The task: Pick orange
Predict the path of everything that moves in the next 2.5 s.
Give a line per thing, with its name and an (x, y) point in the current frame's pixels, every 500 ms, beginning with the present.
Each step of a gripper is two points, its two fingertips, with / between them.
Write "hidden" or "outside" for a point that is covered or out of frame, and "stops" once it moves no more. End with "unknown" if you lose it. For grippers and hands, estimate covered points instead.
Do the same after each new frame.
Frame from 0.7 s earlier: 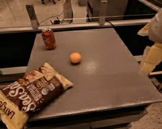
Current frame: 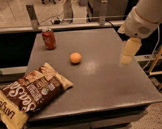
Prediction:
orange: (75, 58) (75, 58) (75, 58) (76, 57) (77, 55) (78, 54)
robot gripper with yellow fingers: (123, 66)/(118, 32) (105, 67)/(102, 37) (86, 68)/(86, 43) (75, 67)/(76, 47) (76, 64)/(77, 48) (77, 61)/(78, 49)

